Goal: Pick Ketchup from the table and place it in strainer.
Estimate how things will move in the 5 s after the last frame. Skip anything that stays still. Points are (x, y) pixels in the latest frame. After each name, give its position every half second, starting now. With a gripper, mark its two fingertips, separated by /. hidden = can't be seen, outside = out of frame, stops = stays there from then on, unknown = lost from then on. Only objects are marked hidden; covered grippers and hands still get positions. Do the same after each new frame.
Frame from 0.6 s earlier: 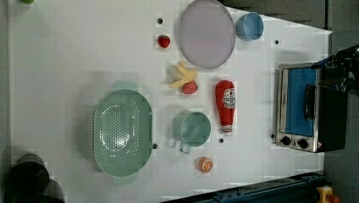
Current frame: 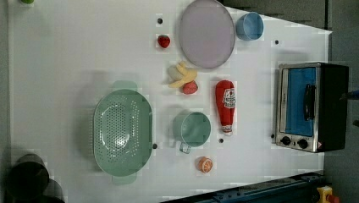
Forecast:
red ketchup bottle: (225, 105) (225, 105) (225, 105) (225, 105) (225, 105) (225, 105) (227, 106) (247, 105) (273, 104) (267, 108) (208, 119)
black robot gripper: (341, 97)/(352, 94) (291, 102)/(309, 101) (259, 103)/(281, 103) (243, 99)/(264, 99) (226, 107)/(245, 106) (219, 106)/(233, 106) (221, 106)/(231, 106) (240, 104)/(249, 104) (264, 103)/(273, 103) (258, 106)/(267, 106) (197, 118)/(208, 118)

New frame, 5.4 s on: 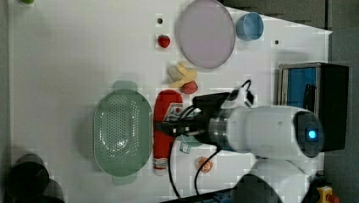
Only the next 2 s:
red ketchup bottle: (166, 128) (137, 127) (127, 130) (122, 130) (122, 130)
black robot gripper: (155, 126)/(167, 127) (128, 122)/(139, 123) (121, 122)/(136, 122) (142, 113)/(165, 115) (167, 105)/(191, 108)

